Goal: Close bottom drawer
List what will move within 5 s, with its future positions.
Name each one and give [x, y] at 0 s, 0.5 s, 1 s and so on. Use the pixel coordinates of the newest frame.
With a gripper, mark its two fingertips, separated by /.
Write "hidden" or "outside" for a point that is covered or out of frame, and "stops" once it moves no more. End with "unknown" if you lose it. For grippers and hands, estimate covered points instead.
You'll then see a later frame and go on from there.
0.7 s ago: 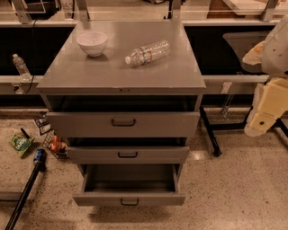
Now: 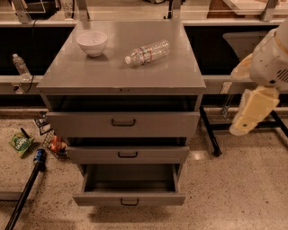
robot gripper with yellow fingers: [232, 75]/[235, 132] [205, 108]/[207, 138] [177, 140]/[179, 144] [165, 152]/[167, 155] [164, 157]/[166, 160] [162, 167]/[164, 170] [157, 181]/[158, 184] [156, 182]/[157, 185] [155, 187]/[156, 190] [154, 193]/[155, 196] [151, 198]/[153, 201]

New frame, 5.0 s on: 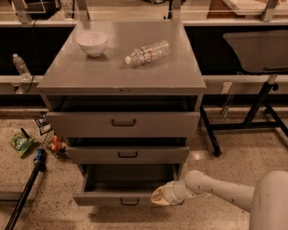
gray drawer with black handle: [129, 186] [129, 186] [129, 186] [129, 186] [129, 186] [129, 185] [129, 182] [129, 179] [130, 177] [130, 175] [130, 174]
robot gripper with yellow fingers: [151, 198]/[153, 201] [150, 199]/[152, 202] [150, 202]/[151, 205] [149, 204]/[150, 208] [148, 204]/[148, 208] [148, 202]/[149, 206] [148, 198]/[149, 201] [150, 193]/[151, 196] [151, 188]/[152, 191] [152, 184]/[153, 187] [151, 183]/[152, 186]

